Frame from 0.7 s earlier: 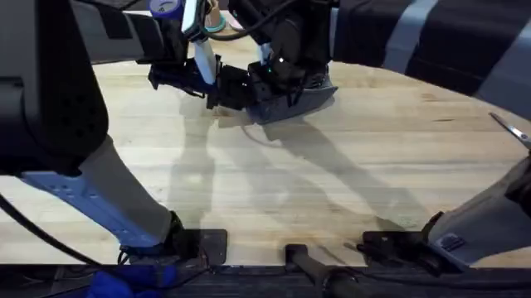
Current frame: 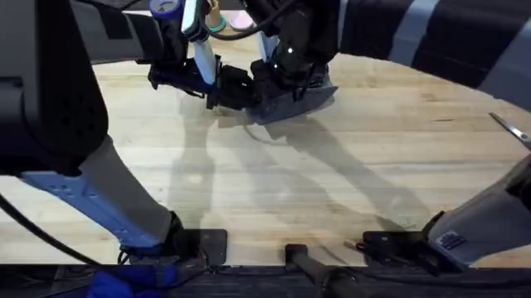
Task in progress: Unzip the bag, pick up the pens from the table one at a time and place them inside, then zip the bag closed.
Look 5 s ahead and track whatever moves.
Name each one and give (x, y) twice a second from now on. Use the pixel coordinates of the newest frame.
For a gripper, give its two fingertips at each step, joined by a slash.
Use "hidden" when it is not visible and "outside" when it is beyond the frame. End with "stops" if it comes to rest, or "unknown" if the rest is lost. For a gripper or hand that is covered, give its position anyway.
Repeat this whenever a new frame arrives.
right gripper: (265, 99)/(264, 94) (264, 97)/(263, 93) (267, 95)/(266, 91) (278, 93)/(276, 89) (292, 93)/(290, 89) (306, 91)/(304, 87) (319, 86)/(318, 82) (329, 84)/(327, 80) (338, 85)/(337, 81) (346, 86)/(344, 82) (348, 84)/(347, 80)

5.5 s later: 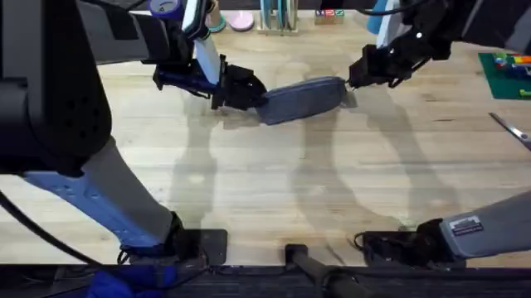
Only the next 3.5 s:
left gripper: (269, 99)/(267, 103) (268, 98)/(266, 103) (267, 98)/(265, 103) (266, 97)/(265, 104) (265, 91)/(265, 109) (264, 85)/(265, 114) (259, 82)/(262, 115) (247, 83)/(254, 110)
right gripper: (350, 84)/(348, 80) (352, 84)/(350, 77) (354, 84)/(351, 73) (356, 83)/(352, 68) (354, 73)/(351, 58) (352, 64)/(350, 48) (350, 57)/(349, 40) (348, 54)/(348, 36)

